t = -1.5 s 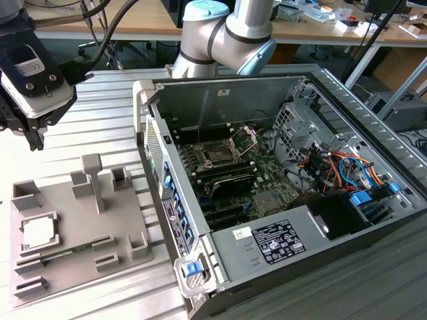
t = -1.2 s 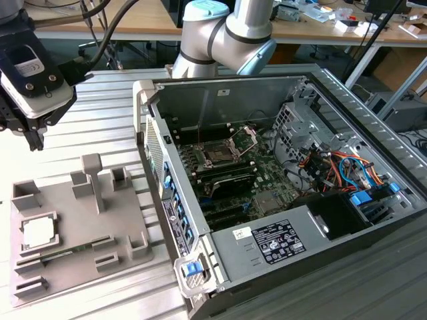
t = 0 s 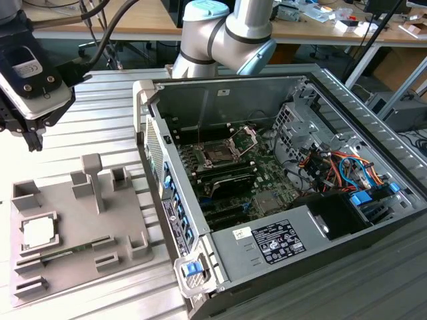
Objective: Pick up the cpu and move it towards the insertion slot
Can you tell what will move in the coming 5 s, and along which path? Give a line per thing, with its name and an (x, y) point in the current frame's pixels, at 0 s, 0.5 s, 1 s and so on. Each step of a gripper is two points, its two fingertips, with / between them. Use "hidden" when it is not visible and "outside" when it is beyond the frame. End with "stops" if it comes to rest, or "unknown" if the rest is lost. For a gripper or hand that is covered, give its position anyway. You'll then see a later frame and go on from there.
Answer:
gripper: (38, 147)/(37, 147) (37, 147)/(37, 147) (36, 147)/(36, 148) (35, 148)/(35, 148) (34, 148)/(34, 148) (34, 148)/(33, 149) (33, 149)/(32, 149) (32, 149)/(31, 149) stops

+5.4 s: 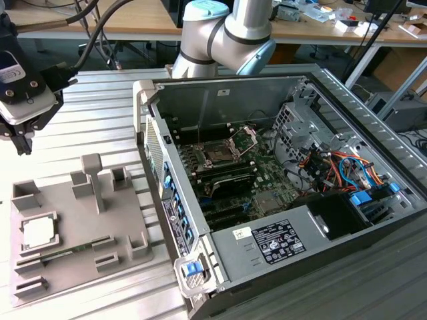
gripper: (27, 150)/(27, 150) (25, 151)/(25, 151) (24, 151)/(23, 151) (22, 152)/(21, 152) (20, 152)/(19, 152) (19, 153)/(18, 153) (18, 153)/(17, 153) (16, 153)/(16, 153) (15, 154)/(15, 154) stops

